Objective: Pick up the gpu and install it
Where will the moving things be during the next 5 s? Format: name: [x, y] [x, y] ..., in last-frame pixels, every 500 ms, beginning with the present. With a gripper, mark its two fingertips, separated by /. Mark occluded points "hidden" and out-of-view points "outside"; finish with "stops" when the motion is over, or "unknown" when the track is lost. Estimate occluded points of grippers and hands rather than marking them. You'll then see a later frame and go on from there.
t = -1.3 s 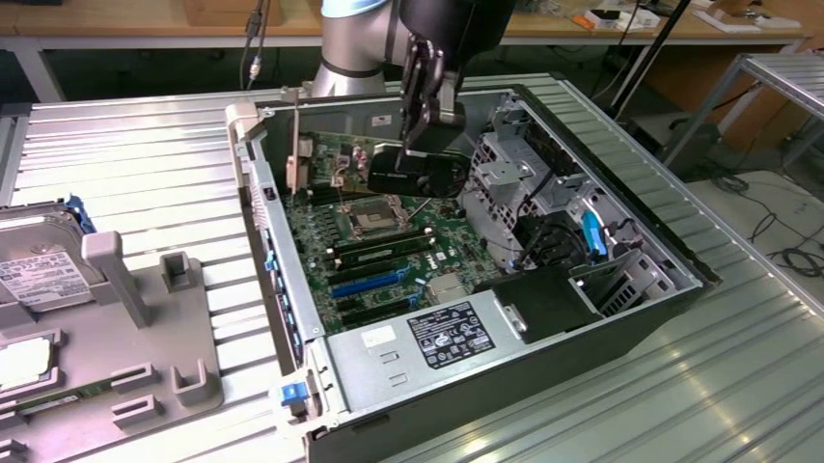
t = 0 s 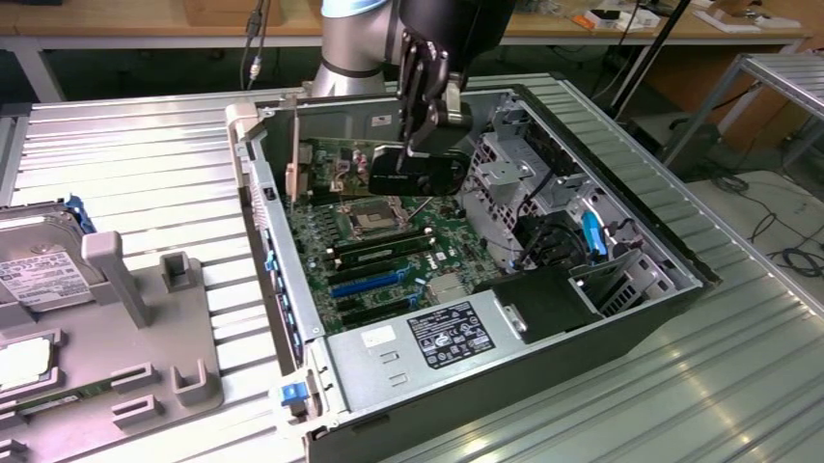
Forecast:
graphics card: [375, 167] [375, 169] [375, 170] [375, 172] [376, 174] [381, 173] [387, 172] [393, 170] stops
gripper: [405, 155]/[408, 167] [405, 155]/[408, 168] [404, 155]/[409, 168] [404, 156]/[410, 169] [404, 156]/[410, 168] [409, 154]/[415, 167] [414, 153]/[421, 166] [419, 152]/[426, 164] stops

